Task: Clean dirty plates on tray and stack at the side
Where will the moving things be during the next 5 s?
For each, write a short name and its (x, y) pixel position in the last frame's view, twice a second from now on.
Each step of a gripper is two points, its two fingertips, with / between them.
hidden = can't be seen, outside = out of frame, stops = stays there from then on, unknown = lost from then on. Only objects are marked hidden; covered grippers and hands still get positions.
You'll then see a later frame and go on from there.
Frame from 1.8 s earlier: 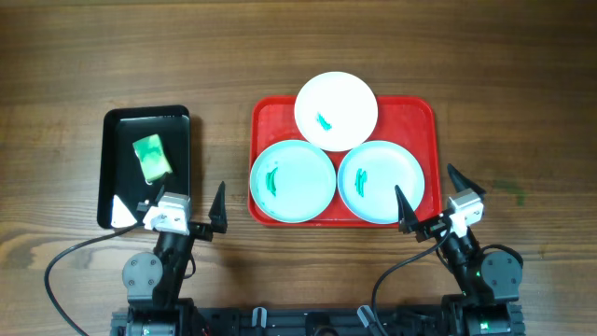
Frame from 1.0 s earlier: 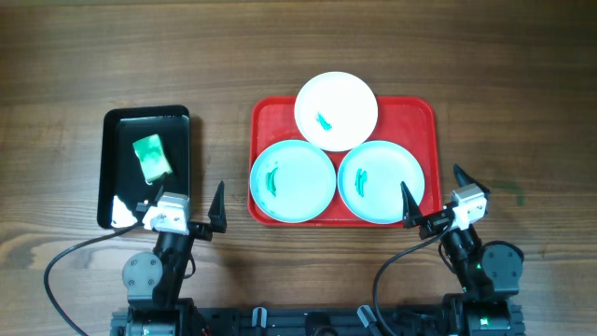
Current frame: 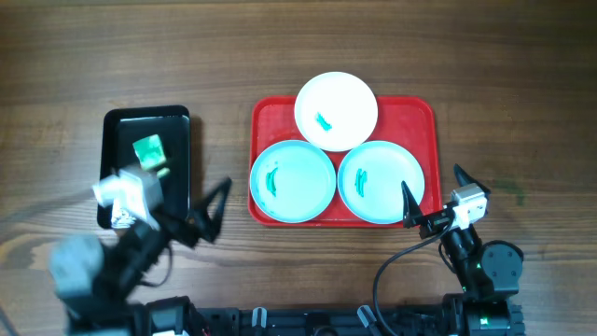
green sponge: (152, 158) (152, 158) (152, 158) (152, 158) (154, 159) (154, 158) (153, 157) (154, 156) (155, 159) (156, 156) (148, 143)
robot's left gripper: (182, 159)/(228, 182) (102, 122)/(151, 99) (103, 159)/(134, 125) (138, 165)/(169, 140) (155, 163)/(159, 159) (151, 143)/(152, 142) (157, 165)/(159, 164) (143, 155)/(163, 139) (148, 170)/(169, 154) (142, 159)/(170, 136) (149, 143)/(149, 143)

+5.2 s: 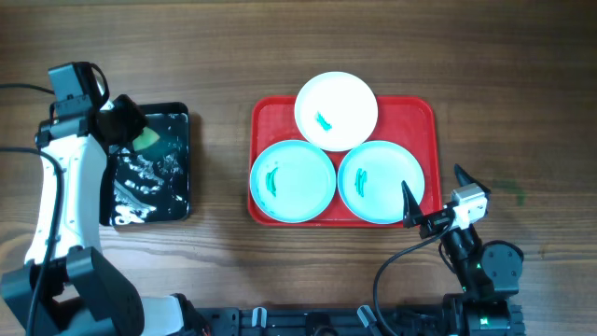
green sponge: (142, 135) (142, 139) (144, 151) (148, 160) (148, 161) (140, 165) (138, 167) (137, 164) (128, 156) (160, 140) (157, 140)
robot's left gripper: (136, 123)/(136, 123) (135, 129)/(135, 129) (132, 140)/(136, 136) (133, 160)/(155, 140) (134, 168)/(147, 155) (134, 165)/(134, 165) (124, 157)/(138, 145) (129, 181)/(139, 165) (125, 159)/(125, 159) (134, 160)/(134, 160) (151, 148)/(159, 146)

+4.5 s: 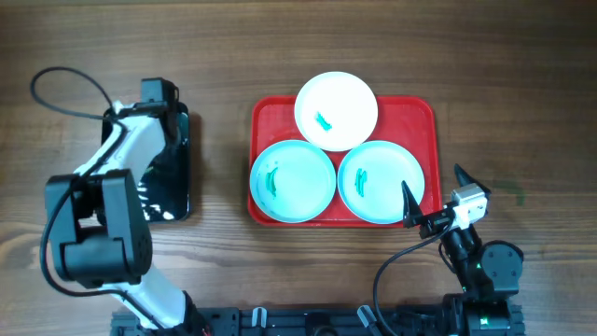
green sponge: (160, 140) (157, 140) (153, 141) (164, 139) (137, 149) (143, 165) (145, 163) (147, 161) (149, 158) (176, 147) (292, 179)
robot's left gripper: (134, 160)/(134, 160) (151, 148)/(159, 146) (128, 153)/(145, 135) (156, 151)/(167, 136) (132, 144)/(132, 144) (129, 166)/(141, 157) (138, 164)/(148, 155) (142, 154)/(143, 154) (140, 141)/(140, 140) (172, 141)/(172, 141) (296, 180)/(296, 180)

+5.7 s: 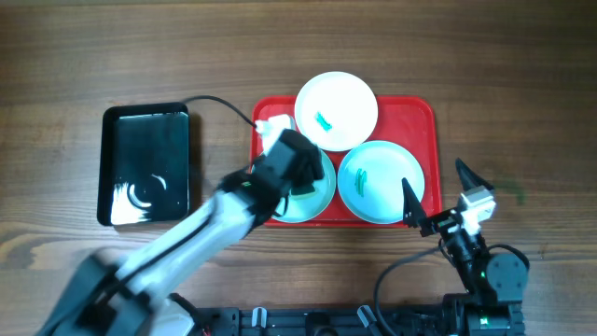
green sponge: (300, 176) (300, 176) (300, 176) (299, 174) (298, 171) (296, 174) (280, 174) (275, 175) (231, 158) (185, 157) (157, 165)
light teal plate: (293, 181) (293, 181) (293, 181) (292, 177) (291, 172) (289, 174) (287, 179) (285, 181) (284, 181) (280, 156) (293, 127)
robot's left gripper: (283, 158)/(320, 152) (233, 169)/(277, 155) (233, 172)/(277, 158) (233, 172)/(277, 158) (267, 173)/(293, 165) (284, 167)/(306, 164) (264, 174)/(264, 174) (290, 169)/(291, 169) (236, 153)/(236, 153) (146, 152)/(146, 152) (144, 159)/(144, 159)
robot's right gripper: (405, 180)/(454, 160) (412, 157)/(443, 150) (324, 148)/(336, 150) (324, 161)/(334, 160) (327, 162)/(327, 162) (323, 166)/(323, 166) (321, 170)/(322, 170) (322, 171)/(322, 171) (321, 173)/(321, 173) (325, 143)/(326, 143) (302, 101)/(302, 100)

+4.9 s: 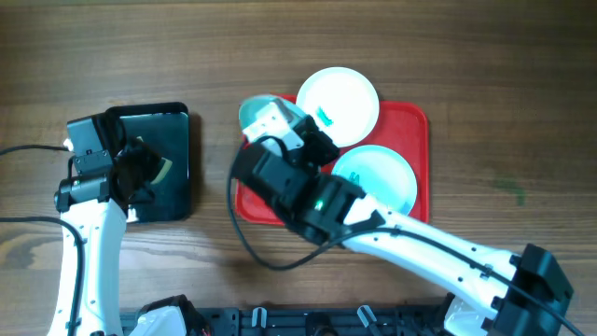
green sponge: (157, 165) (158, 165) (159, 164) (159, 164) (160, 161) (162, 160) (177, 156) (199, 150) (208, 150) (212, 150) (239, 151)
light teal plate: (277, 129) (355, 122) (433, 115) (476, 139) stops
white plate: (338, 106) (338, 106) (338, 106) (338, 106) (338, 106) (326, 113) (313, 120) (304, 123) (307, 131) (300, 137) (293, 146)
robot's left gripper: (143, 159)/(143, 159) (144, 159)/(145, 159) (145, 159)/(146, 159) (146, 159)/(146, 159) (148, 157)/(148, 157) (149, 157)/(149, 157) (155, 154)/(155, 154) (193, 145)/(193, 145) (202, 145)/(202, 145) (202, 145)/(202, 145) (242, 152)/(242, 152)
robot's right gripper: (308, 115)/(308, 114) (314, 123)/(314, 123) (479, 126)/(480, 126) (514, 140)/(528, 153) (368, 83)/(406, 87) (357, 107)/(376, 106) (327, 117)/(353, 110) (329, 112)/(342, 108) (329, 107)/(352, 100) (339, 117)/(345, 116) (320, 150)/(321, 150)

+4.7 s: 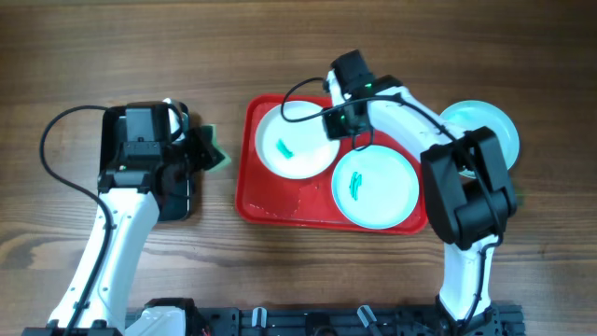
green sponge: (214, 149) (256, 151) (284, 154) (265, 163) (264, 166) (213, 133) (179, 148) (152, 160) stops
white plate: (298, 140) (290, 150) (283, 159) (282, 158) (280, 157) (286, 150) (323, 130) (387, 119) (465, 132) (477, 138) (479, 138)
robot's left gripper: (208, 145)/(208, 145) (265, 149)/(265, 149) (280, 155)/(280, 155) (272, 153)/(272, 153) (251, 166)/(251, 166) (191, 135)/(192, 134) (137, 154)/(137, 154) (138, 155)/(138, 155) stops
robot's right gripper: (330, 131)/(333, 130) (320, 157)/(320, 157) (319, 157)/(320, 157) (318, 157)/(319, 157) (317, 157)/(317, 157) (317, 129)/(317, 129) (294, 93)/(294, 93) (467, 105)/(467, 105) (507, 147)/(509, 148) (467, 143)/(469, 144) (388, 178)/(415, 177)

